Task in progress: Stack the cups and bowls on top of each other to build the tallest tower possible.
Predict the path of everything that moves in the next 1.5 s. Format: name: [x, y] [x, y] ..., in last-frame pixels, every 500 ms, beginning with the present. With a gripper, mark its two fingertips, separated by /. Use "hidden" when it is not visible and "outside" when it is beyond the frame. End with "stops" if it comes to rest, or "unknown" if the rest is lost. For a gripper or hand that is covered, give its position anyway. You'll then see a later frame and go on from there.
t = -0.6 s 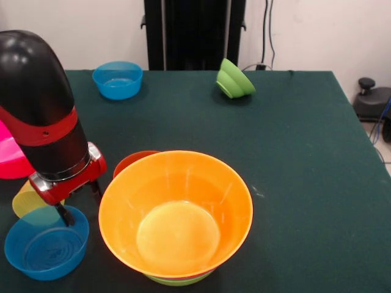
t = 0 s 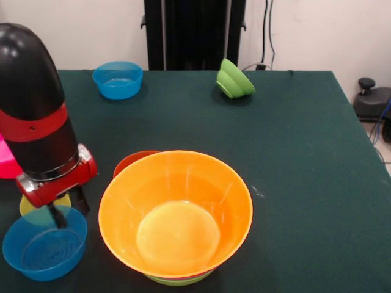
translucent blue bowl: [45, 243] [42, 244] [42, 244] [38, 248]
gripper: [80, 219]/[77, 221] [79, 213]/[55, 227] stops

